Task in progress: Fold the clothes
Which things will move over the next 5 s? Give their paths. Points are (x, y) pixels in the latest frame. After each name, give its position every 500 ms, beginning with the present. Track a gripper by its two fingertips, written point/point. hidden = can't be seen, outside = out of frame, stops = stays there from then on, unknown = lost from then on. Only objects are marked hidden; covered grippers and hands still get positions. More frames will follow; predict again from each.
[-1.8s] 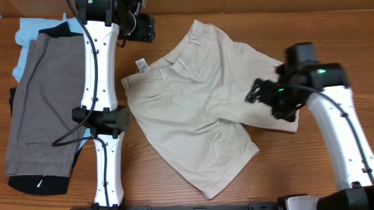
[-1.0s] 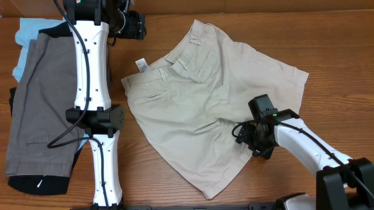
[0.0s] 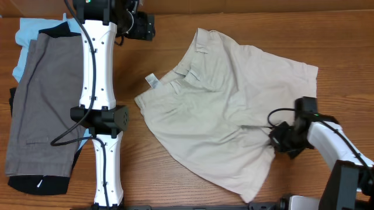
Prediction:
beige shorts: (229, 106) (241, 111) (241, 111) (241, 111) (231, 106) (211, 97) (205, 94) (205, 94) (205, 94) (205, 94) (209, 94)
robot's left gripper: (133, 32)/(156, 34) (155, 37)/(176, 42) (194, 67)/(209, 79) (199, 80)/(206, 86) (191, 73)/(191, 73) (138, 64)/(138, 64) (132, 68)/(147, 66) (117, 40)/(141, 39) (107, 26)/(138, 27) (120, 45)/(150, 46) (122, 49)/(151, 50)
robot's right gripper: (275, 146)/(275, 146) (280, 138)/(293, 155) (289, 119)/(304, 135) (289, 119)/(304, 135) (289, 118)/(305, 134) (279, 105)/(295, 119) (257, 103)/(274, 114) (259, 112)/(277, 124) (223, 141)/(243, 149) (231, 148)/(248, 161) (250, 140)/(264, 157)

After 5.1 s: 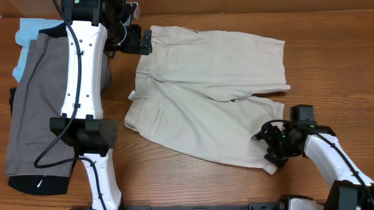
beige shorts: (210, 94) (210, 95) (210, 95) (210, 95) (210, 95) (210, 95) (210, 95) (210, 95) (213, 82) (214, 88) (210, 85)
robot's left gripper: (122, 49)/(151, 50) (112, 53)/(144, 51) (99, 74)/(134, 64) (120, 119)/(146, 105) (130, 136)/(150, 123) (143, 129)/(143, 129) (143, 128)/(144, 128) (144, 128)/(144, 128) (143, 108)/(143, 108) (137, 91)/(138, 91) (131, 86)/(132, 86)
robot's right gripper: (253, 139)/(267, 157) (271, 130)/(287, 149) (282, 145)/(302, 172) (279, 142)/(299, 169) (269, 138)/(288, 163) (260, 150)/(274, 170) (251, 160)/(261, 175) (257, 168)/(257, 168) (272, 145)/(273, 145) (293, 139)/(294, 140) (282, 98)/(282, 98)

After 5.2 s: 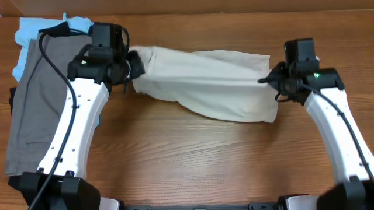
beige shorts: (208, 82) (206, 63) (204, 59) (200, 56) (197, 54) (197, 54) (210, 59) (230, 66) (233, 67) (235, 68) (220, 71)
robot's left gripper: (135, 66)/(135, 66) (141, 38)/(142, 38) (139, 35)/(146, 32) (121, 29)/(145, 17) (119, 49)/(147, 44) (119, 54)/(147, 50) (118, 61)/(147, 57) (140, 59)/(164, 55) (162, 66)/(182, 64) (181, 67)/(188, 67) (164, 69)/(165, 69)
robot's right gripper: (280, 82)/(280, 82) (281, 47)/(281, 47) (276, 47)/(277, 48) (268, 43)/(289, 57) (248, 68)/(269, 79) (235, 88)/(241, 91) (264, 101)/(269, 104) (275, 95)/(286, 101) (258, 72)/(279, 79) (257, 70)/(275, 77) (266, 72)/(269, 74)

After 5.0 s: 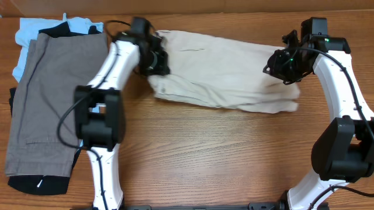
beige shorts: (222, 71) (188, 67) (196, 67) (206, 68) (211, 69) (196, 72) (189, 75) (197, 75) (208, 78) stops
robot's left gripper: (167, 71)/(168, 71) (148, 50)/(149, 50) (169, 46)/(170, 47) (210, 58)/(211, 58) (181, 54)/(182, 54) (160, 60)/(161, 60) (153, 47)/(154, 47) (170, 46)/(171, 46) (208, 64)/(208, 64) (218, 63)/(244, 71) (184, 28)/(213, 30)
robot's right gripper: (265, 72)/(270, 74) (246, 88)/(246, 88) (240, 88)/(240, 88) (240, 88)/(240, 88) (242, 86)/(243, 86) (239, 83)/(239, 83) (234, 92)/(234, 92) (234, 96)/(234, 96) (234, 95)/(234, 95) (239, 93)/(239, 93) (245, 82)/(258, 91)

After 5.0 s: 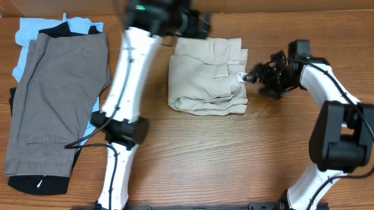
beige shorts: (207, 76) (207, 76) (207, 76) (207, 76) (207, 74) (221, 65) (289, 52) (296, 34) (291, 30) (294, 33) (295, 34)
robot's left gripper: (179, 26)/(208, 27) (142, 25)/(172, 21) (137, 30)/(167, 27) (136, 31)/(167, 28) (138, 32)/(168, 29) (142, 33)/(172, 31) (143, 30)/(173, 27) (143, 27)/(173, 25) stops
robot's right gripper: (244, 79)/(260, 90) (229, 73)/(251, 79) (226, 82)/(250, 88) (221, 79)/(242, 87) (226, 82)/(227, 82) (239, 72)/(240, 73) (314, 62)/(314, 64) (312, 43)/(312, 45) (305, 29)/(299, 43) (309, 37)/(308, 61) (293, 21)/(317, 26)

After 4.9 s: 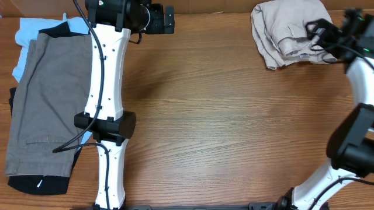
robot's right gripper: (303, 25)/(323, 35) (285, 27)/(310, 32) (287, 41)/(310, 47) outside outside outside/(362, 2) (289, 48)/(328, 47) (275, 105)/(307, 104) (271, 111)/(300, 112) (268, 118)/(297, 118) (268, 118)/(297, 118)

